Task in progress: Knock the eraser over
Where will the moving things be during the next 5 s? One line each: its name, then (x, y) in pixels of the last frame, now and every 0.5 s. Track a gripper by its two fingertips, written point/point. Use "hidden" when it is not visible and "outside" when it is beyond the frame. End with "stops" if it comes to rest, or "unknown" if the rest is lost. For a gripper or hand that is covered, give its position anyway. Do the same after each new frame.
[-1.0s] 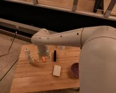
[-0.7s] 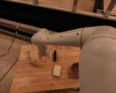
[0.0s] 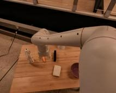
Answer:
black eraser: (55, 56) (55, 56) (55, 56) (55, 56) (55, 56) (55, 56) (55, 56) (55, 56) (55, 56) (58, 57) (58, 57)
robot's right gripper: (40, 61)/(52, 60) (40, 61)/(52, 60) (40, 61)/(52, 60) (40, 61)/(52, 60) (41, 61)/(52, 60) (43, 60)/(53, 59) (44, 60)/(54, 59) (44, 58)/(53, 57) (46, 57)/(54, 56) (51, 55)/(59, 55) (51, 54)/(60, 53)

